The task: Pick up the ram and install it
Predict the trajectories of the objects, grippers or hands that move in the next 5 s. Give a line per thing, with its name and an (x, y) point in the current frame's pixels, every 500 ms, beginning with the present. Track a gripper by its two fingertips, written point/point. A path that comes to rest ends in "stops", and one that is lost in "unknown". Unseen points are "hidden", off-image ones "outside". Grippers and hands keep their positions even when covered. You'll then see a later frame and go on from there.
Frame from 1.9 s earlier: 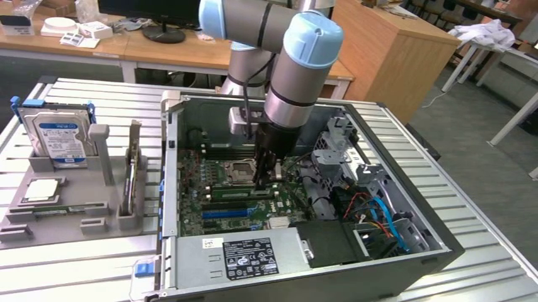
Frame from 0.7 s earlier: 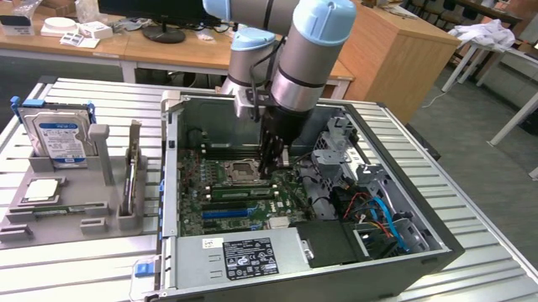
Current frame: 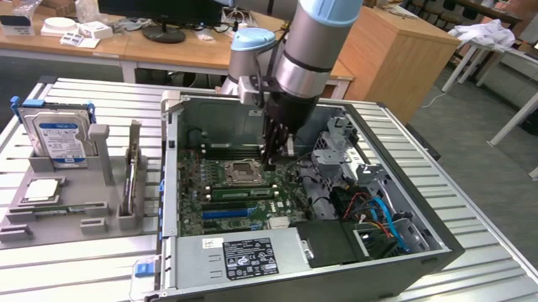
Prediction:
black robot gripper: (268, 169)/(269, 167) (270, 165)/(271, 162) (273, 160)/(273, 157) (273, 158)/(274, 156) (271, 157)/(272, 155) (264, 157)/(265, 154) stops

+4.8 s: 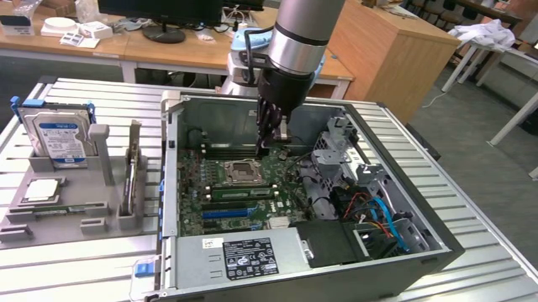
black robot gripper: (261, 155)/(262, 153) (261, 155)/(262, 153) (264, 155)/(265, 153) (268, 155)/(269, 153) (274, 155)/(275, 153) (279, 155)/(280, 153) (283, 155)/(283, 153) (285, 155)/(286, 153) (285, 156)/(286, 154) stops

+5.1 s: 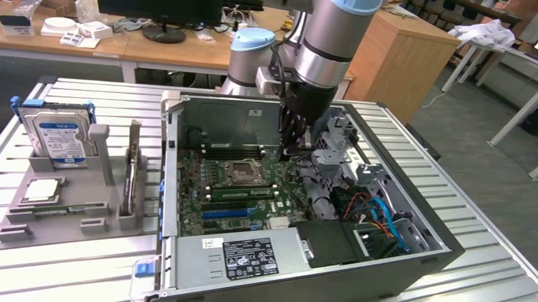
black robot gripper: (283, 160)/(284, 158) (283, 163)/(284, 161) (282, 166)/(283, 163) (281, 169)/(282, 166) (280, 170)/(281, 168) (279, 172)/(280, 169) (279, 173)/(279, 171) (278, 174)/(279, 172) stops

